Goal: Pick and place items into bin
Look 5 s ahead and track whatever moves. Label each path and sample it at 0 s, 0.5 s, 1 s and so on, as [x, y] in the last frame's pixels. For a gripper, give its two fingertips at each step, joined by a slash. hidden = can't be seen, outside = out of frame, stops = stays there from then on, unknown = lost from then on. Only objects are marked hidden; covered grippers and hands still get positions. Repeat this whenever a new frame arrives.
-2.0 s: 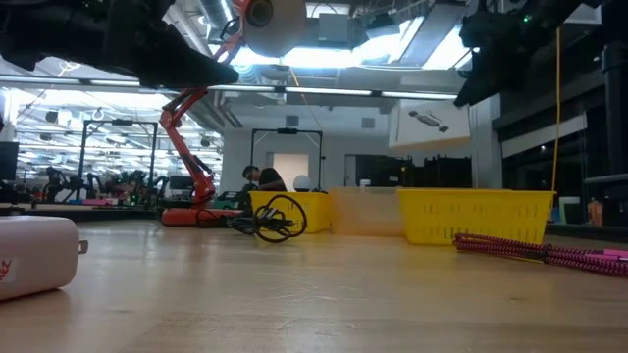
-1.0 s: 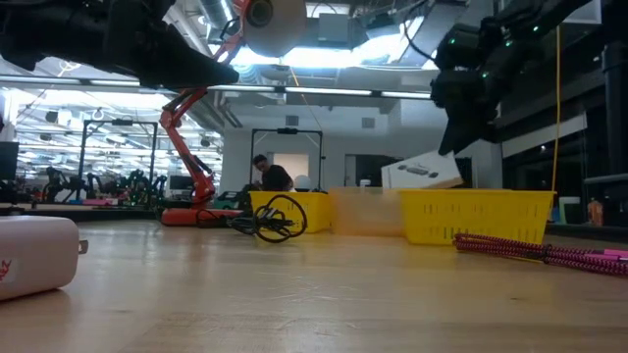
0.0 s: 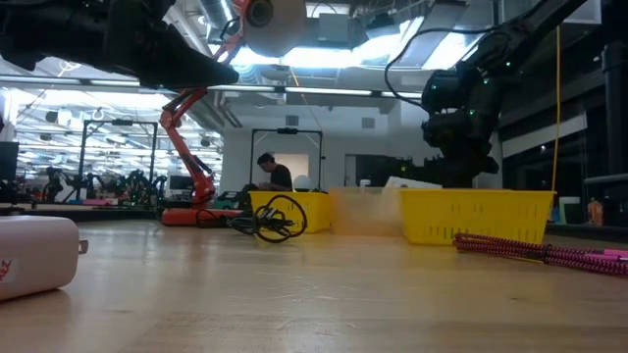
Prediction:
robot's left gripper: [237, 77]/[237, 76] [237, 77]/[237, 77] [237, 77]/[237, 77] [237, 77]/[237, 77] [235, 87]/[235, 87] [234, 89]/[234, 89] [240, 92]/[240, 92] [265, 111]/[265, 111] [261, 157]/[260, 158] [254, 156]/[250, 166] [254, 156]/[250, 168]
robot's right gripper: [442, 196]/[444, 198] [444, 201]/[447, 203] [446, 192]/[450, 195] [434, 152]/[434, 152] [411, 121]/[411, 121] [407, 112]/[407, 113] [406, 107]/[406, 108] stops

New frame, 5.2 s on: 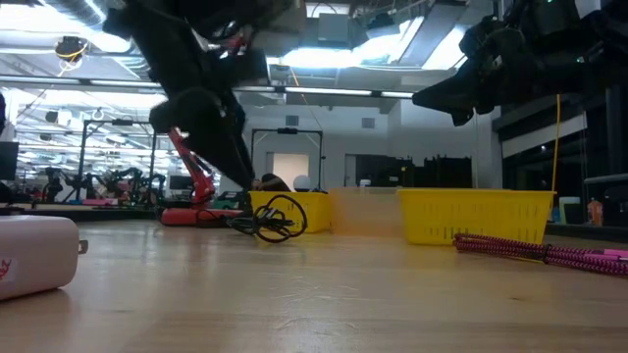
coiled black cable: [268, 220] [259, 218] [261, 198] [263, 179] [265, 160] [286, 96] [277, 76] [274, 106] [266, 128] [281, 155] [294, 169]
robot's left gripper: [252, 177]/[246, 183] [246, 220]/[237, 232] [244, 235]/[238, 240] [239, 231]/[238, 232] [247, 168]/[247, 168] [271, 115]/[270, 115] [262, 94]/[262, 94] [265, 122]/[266, 122] [255, 142]/[255, 141] [275, 166]/[276, 166] [283, 174]/[284, 174]

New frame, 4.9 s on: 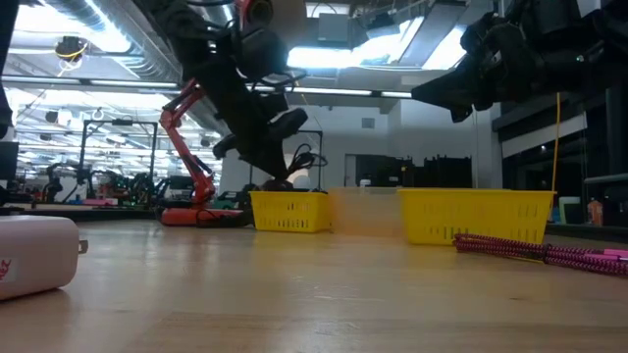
coiled black cable: [294, 169] [293, 180] [292, 198] [290, 213] stops
robot's left gripper: [284, 174]/[285, 174] [285, 176]/[288, 175] [286, 174]/[292, 172] [298, 133]/[299, 132] [230, 96]/[230, 96] [157, 77]/[157, 77] [104, 37]/[104, 37] outside outside [12, 32]/[46, 3] outside/[19, 40]
robot's right gripper: [407, 101]/[407, 101] [407, 101]/[407, 102] [407, 101]/[407, 102] [407, 102]/[407, 102] [407, 102]/[407, 102] [407, 105]/[407, 106] [407, 105]/[407, 105] [408, 108]/[408, 108] [411, 119]/[411, 120] [414, 130]/[414, 130] [420, 144]/[420, 144]

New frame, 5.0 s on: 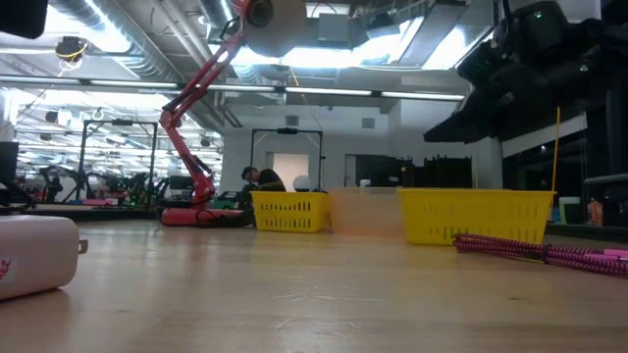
pale pink wall charger: [35, 257] [35, 257] [35, 257] [40, 258] [39, 257] [36, 257] [33, 257] [27, 257] [30, 197] [69, 69] hidden
robot's left gripper: outside/[19, 40] outside outside/[7, 167] outside/[33, 222] outside outside/[2, 266] outside outside outside [157, 31]/outside [262, 24]/[279, 3]

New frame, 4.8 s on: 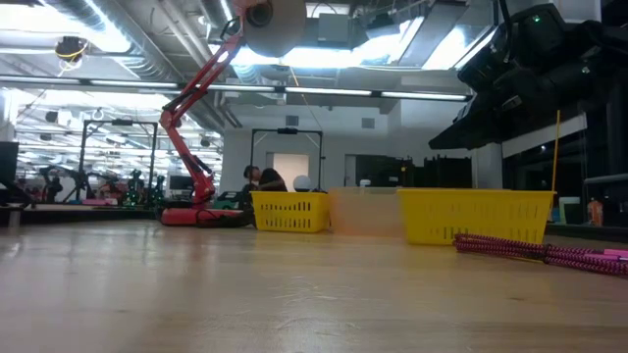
pale pink wall charger: hidden hidden [365, 24] [345, 50] [336, 70] [345, 68] [348, 59] stops
robot's left gripper: [242, 1]/outside [299, 58]/[318, 42] [355, 67]/[376, 49] [322, 69]/[329, 51] [334, 89]/[338, 80] [344, 80]/[345, 71] [352, 62]/[353, 53] [352, 65]/[353, 57] [351, 68]/[352, 61] stops
robot's right gripper: [425, 151]/[425, 151] [425, 151]/[425, 151] [426, 153]/[426, 153] [426, 152]/[425, 152] [425, 114]/[416, 121] [432, 58]/[408, 79] [410, 53]/[391, 76] [347, 59]/[337, 79] [339, 52]/[328, 73] [337, 49]/[328, 68] [335, 54]/[330, 63]

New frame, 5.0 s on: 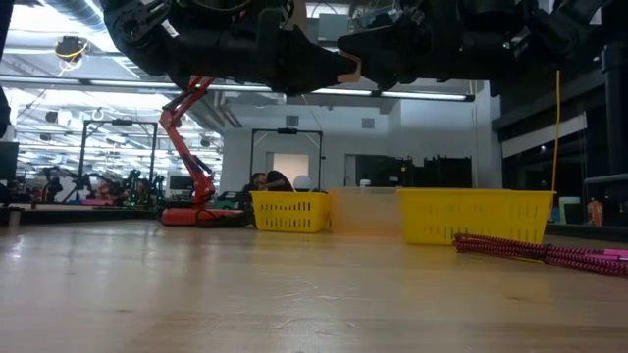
pale pink wall charger: [349, 57] [349, 57] [352, 51] [392, 73] [432, 95] [455, 135] [465, 170] hidden hidden hidden hidden
robot's left gripper: [350, 71]/[352, 64] [345, 72]/[347, 64] [308, 57]/[305, 49] [285, 54]/[284, 52] [275, 63]/[275, 63] [271, 54]/[271, 53] stops
robot's right gripper: [335, 54]/[330, 63] [335, 54]/[330, 63] [338, 49]/[333, 60] [366, 56]/[363, 65] [406, 100]/[406, 108] [436, 143]/[437, 147] [442, 186]/[442, 185] [444, 202]/[443, 201] [444, 202]/[443, 201] [438, 146]/[438, 152] [494, 128]/[492, 146]

